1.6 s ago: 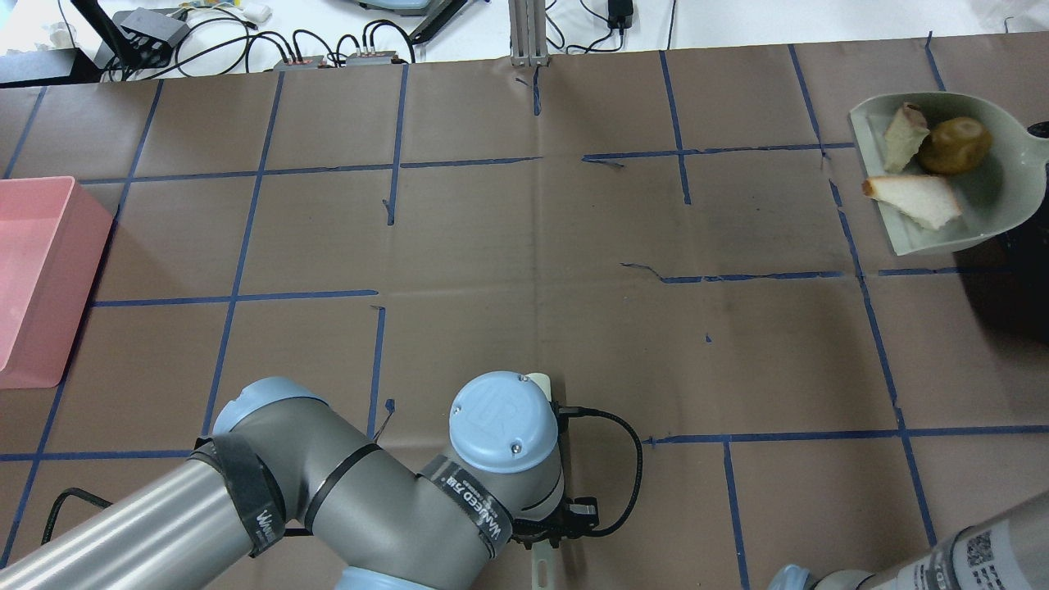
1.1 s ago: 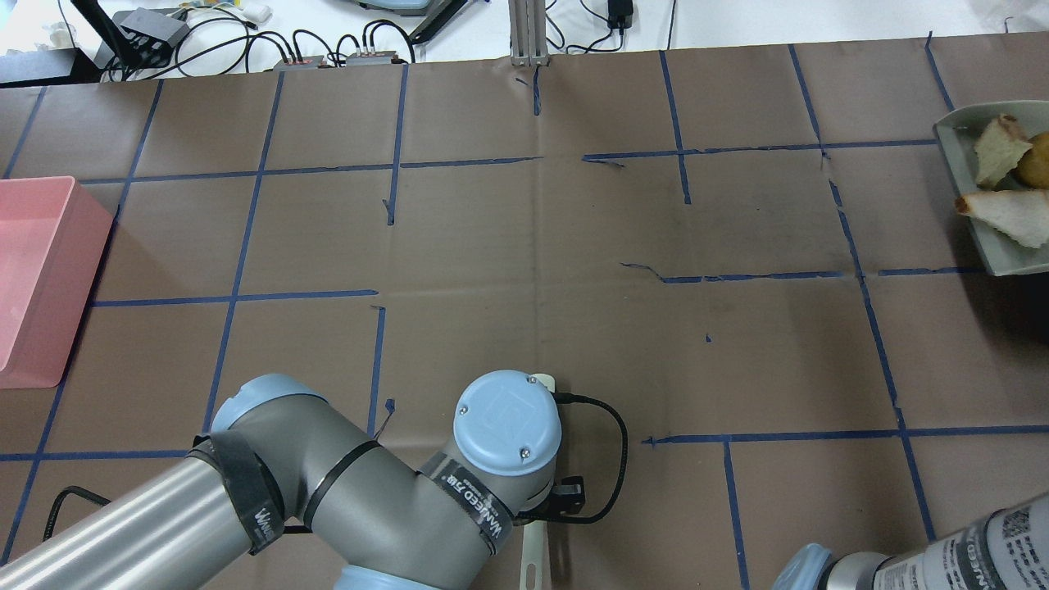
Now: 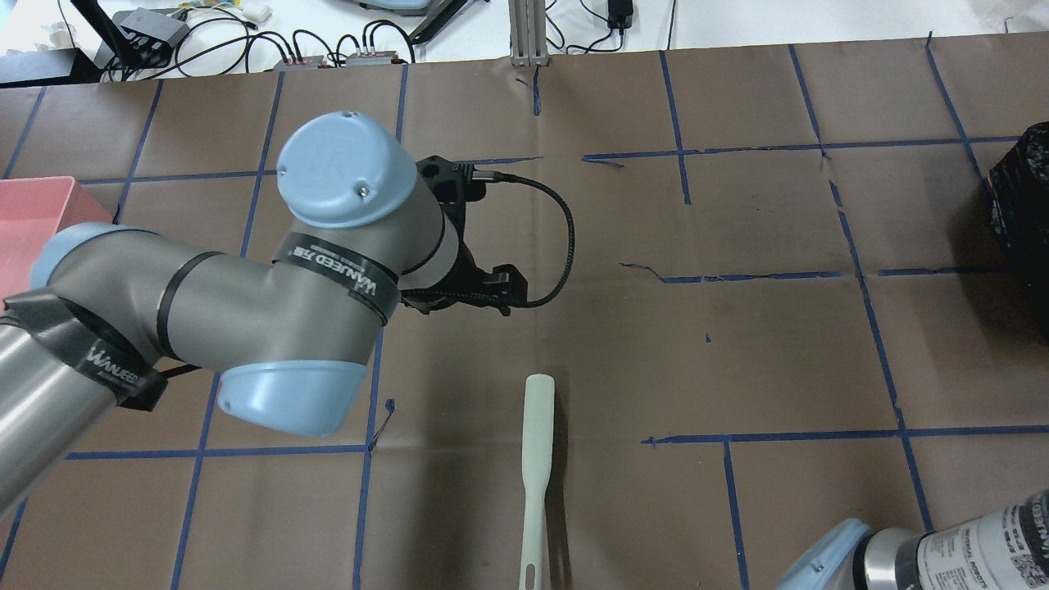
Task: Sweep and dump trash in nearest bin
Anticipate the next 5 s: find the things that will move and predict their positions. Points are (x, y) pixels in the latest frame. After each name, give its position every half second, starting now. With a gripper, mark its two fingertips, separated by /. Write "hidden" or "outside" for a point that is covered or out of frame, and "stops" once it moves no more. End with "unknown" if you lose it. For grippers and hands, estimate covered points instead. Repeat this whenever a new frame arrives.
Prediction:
robot's left gripper: (430, 306)/(503, 308) (361, 292)/(435, 293) (296, 293)/(375, 291) (249, 312)/(335, 307) (251, 328)/(337, 325) (278, 322)/(358, 334) (267, 319)/(349, 338) (261, 322)/(345, 338) (255, 329)/(343, 336) (264, 336)/(351, 338) (271, 337)/(356, 338)

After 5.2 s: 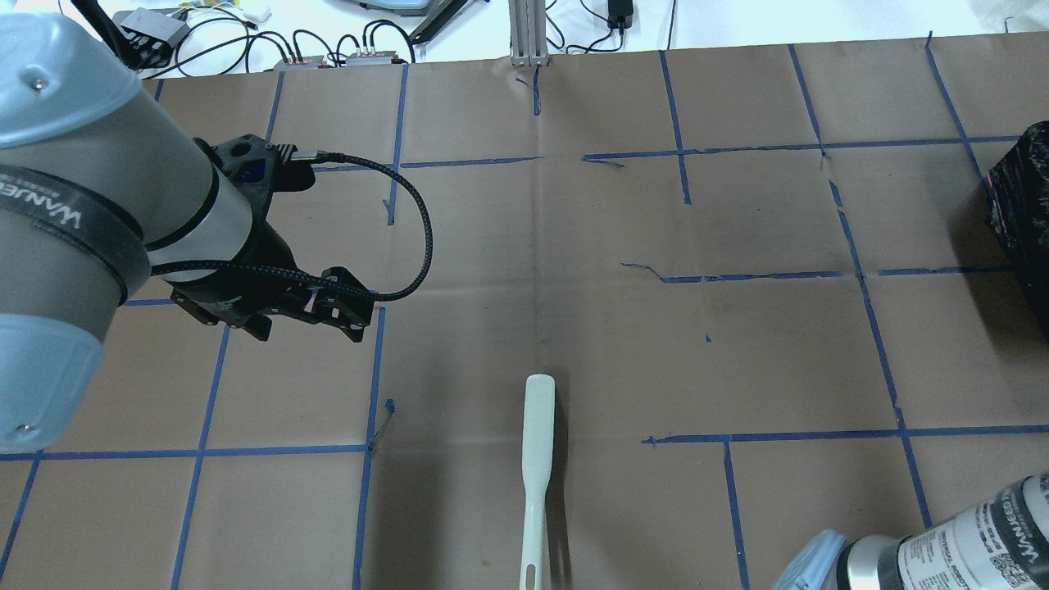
pale green dustpan: hidden hidden hidden hidden hidden (1039, 182) (985, 150) (879, 126) (770, 122) (672, 127) (600, 146)
robot's left gripper: (272, 327)/(357, 328) (271, 285)/(357, 285) (267, 286)/(354, 286) (268, 289)/(355, 290) (270, 291)/(356, 291) (272, 292)/(358, 292) (272, 292)/(358, 293) (273, 298)/(359, 298) stops
robot's right gripper: outside outside outside outside outside outside outside (989, 171)/(1004, 149) (839, 190)/(860, 176) (717, 188)/(740, 180) (619, 204)/(642, 198)

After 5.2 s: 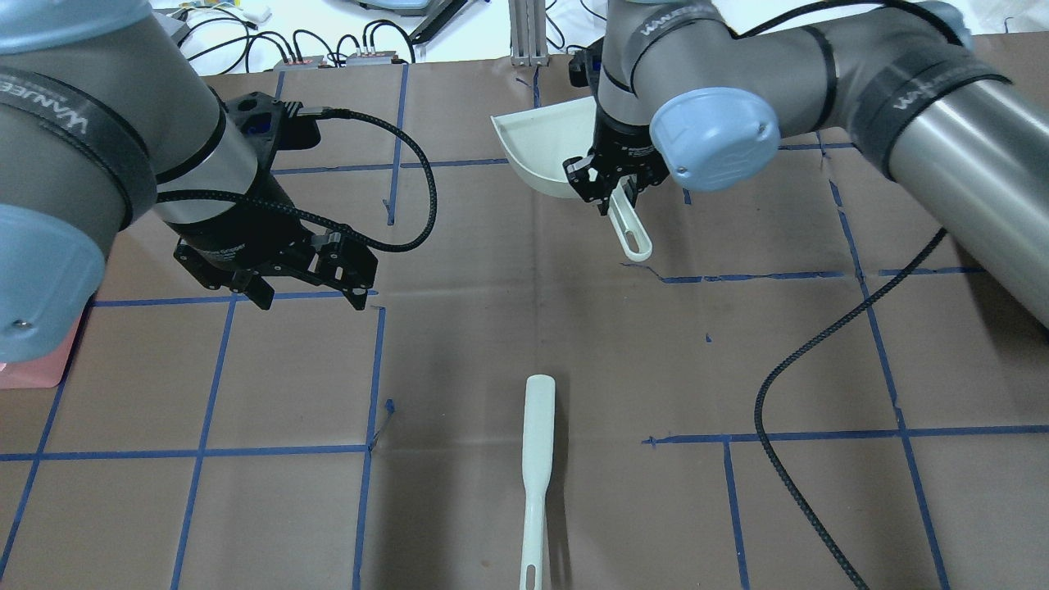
pale green dustpan: (567, 154) (549, 185) (536, 204) stops
robot's left gripper: (273, 302)/(359, 302) (274, 302)/(359, 302) (273, 305)/(359, 306) (272, 309)/(358, 309) (272, 311)/(358, 311) (274, 320)/(360, 320) stops
robot's right gripper: (588, 216)/(611, 211) (551, 247)/(572, 244) (543, 253)/(564, 252) (530, 251)/(550, 249) (532, 254)/(552, 252) (533, 249)/(561, 247) (521, 236)/(580, 232) (549, 218)/(613, 209) (617, 218)/(686, 201) (705, 230)/(781, 211) (738, 222)/(825, 204)

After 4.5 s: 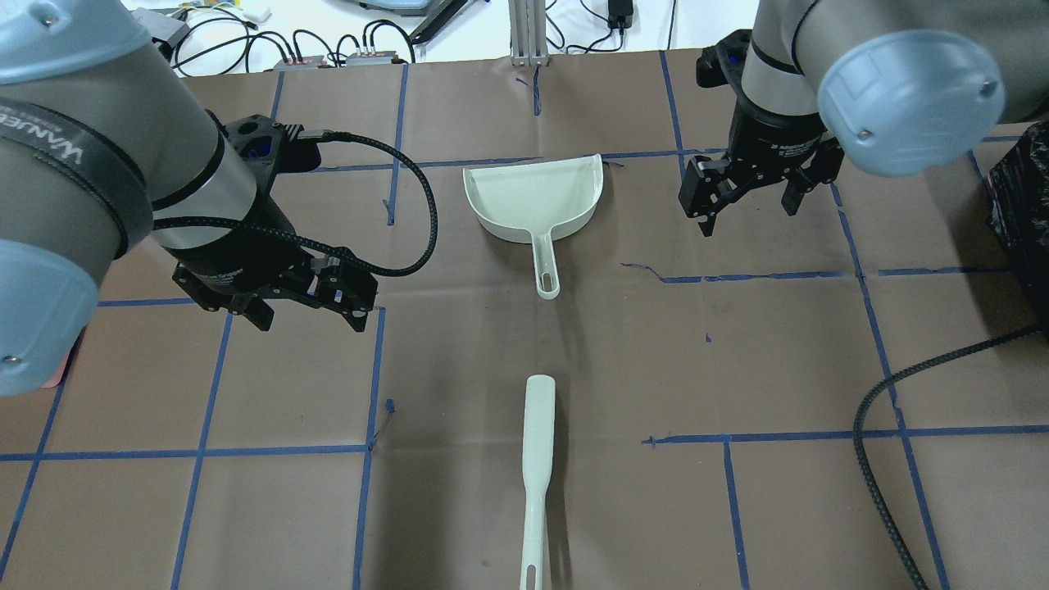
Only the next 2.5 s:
robot's left gripper: (273, 322)/(359, 323) (273, 320)/(359, 322) (273, 319)/(359, 321) (271, 318)/(357, 320) (265, 318)/(352, 320) (252, 326)/(341, 329)
robot's right gripper: (707, 229)/(785, 211) (740, 221)/(828, 203) (744, 222)/(836, 211) (734, 234)/(825, 227) stops

